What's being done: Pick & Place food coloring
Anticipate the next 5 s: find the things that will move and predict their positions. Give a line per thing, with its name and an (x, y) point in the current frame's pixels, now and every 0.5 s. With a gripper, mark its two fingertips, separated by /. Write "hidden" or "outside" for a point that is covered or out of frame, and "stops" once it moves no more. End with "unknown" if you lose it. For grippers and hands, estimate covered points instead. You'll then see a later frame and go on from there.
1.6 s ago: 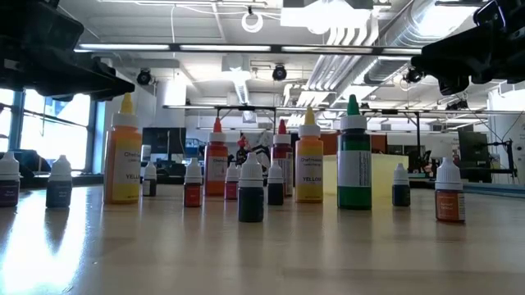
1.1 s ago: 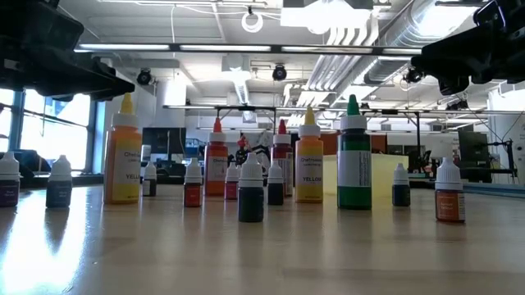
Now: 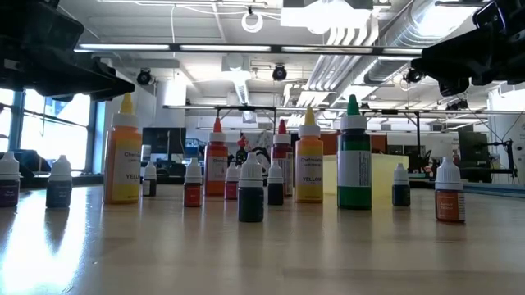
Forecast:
large green food coloring bottle: (354, 159) (354, 159) (354, 159) (354, 159) (354, 159) (353, 159) (353, 159) (354, 159) (356, 159) (352, 150) (348, 133)
robot's left gripper: (131, 92)/(111, 89) (131, 92)/(111, 89) (133, 86)/(115, 82) (136, 68)/(117, 61) (137, 50)/(119, 40) (133, 61)/(112, 52) stops
robot's right gripper: (421, 55)/(412, 63) (422, 42)/(412, 53) (422, 9)/(419, 20) outside/(407, 3) (337, 20)/(330, 35) (337, 65)/(324, 78) (332, 70)/(321, 78) (337, 108)/(329, 112) (347, 117)/(338, 123) (357, 131)/(347, 135) (339, 93)/(332, 100)

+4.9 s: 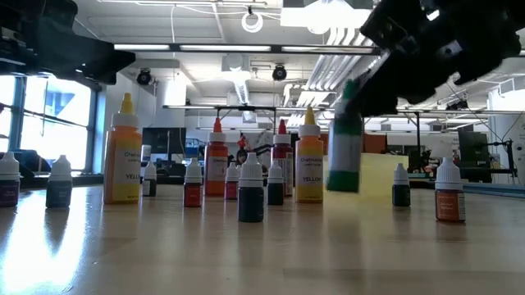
large green food coloring bottle: (346, 142) (354, 100) (349, 125) (342, 156) (340, 165) stops
large yellow food coloring bottle: (309, 161) (309, 161) (309, 161) (309, 161) (309, 161) (309, 161) (309, 161) (309, 161) (307, 152) (303, 116) (329, 128)
robot's right gripper: (341, 107)/(333, 112) (357, 66)/(354, 74) (346, 94)/(351, 95) (335, 149)/(341, 148) (327, 142)/(337, 141) (311, 85)/(315, 91) (304, 99)/(303, 107) (301, 129)/(301, 135) (301, 132)/(301, 136) (305, 88)/(309, 92) (325, 121)/(330, 122)

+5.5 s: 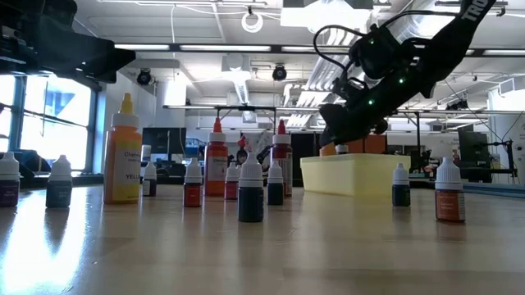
robot's left gripper: (134, 57)/(113, 48) (134, 57)/(113, 48) (149, 24)/(138, 13) (189, 93)/(192, 91) (216, 124)/(220, 126) (217, 132)/(223, 131) (223, 139)/(228, 138) (222, 134)/(228, 134) (211, 132)/(216, 131) (211, 146)/(217, 148) (218, 140)/(224, 142)
robot's right gripper: (320, 143)/(328, 143) (313, 120)/(320, 119) (310, 27)/(312, 35) (318, 4)/(320, 14) stops

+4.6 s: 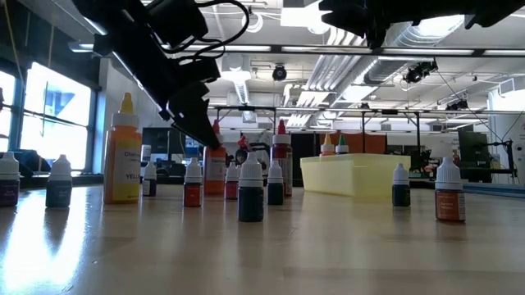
large orange food coloring bottle: (215, 162) (215, 162) (224, 153) (265, 136) (300, 127) (311, 147) (313, 162) stops
robot's left gripper: (212, 146)/(217, 147) (218, 140)/(223, 142) (229, 130)/(233, 130) (265, 86)/(270, 84) (304, 105)/(310, 104) (309, 126)/(316, 126) (299, 136)/(309, 137) (287, 97)/(297, 96) (212, 16)/(216, 9) (163, 27)/(163, 17) (169, 73)/(168, 63)
robot's right gripper: (318, 7)/(320, 16) (318, 7)/(320, 17) (318, 7)/(320, 17) (329, 3)/(331, 12) (332, 13)/(335, 20) (332, 15)/(335, 22) (332, 14)/(335, 22) (333, 20)/(335, 27) (306, 53)/(307, 59) (283, 112)/(284, 118) (262, 131)/(264, 136)

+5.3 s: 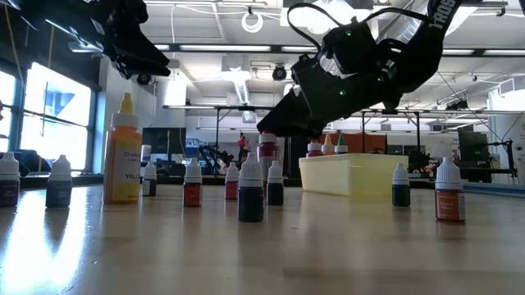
robot's right gripper: (260, 136)/(263, 140) (263, 123)/(265, 127) (266, 131)/(269, 135) (267, 133)/(270, 137) (264, 127)/(267, 132) (266, 130)/(268, 136) (266, 132)/(268, 136) (267, 133)/(268, 136) (264, 124)/(265, 131) (258, 119)/(260, 126) (256, 140)/(259, 144)

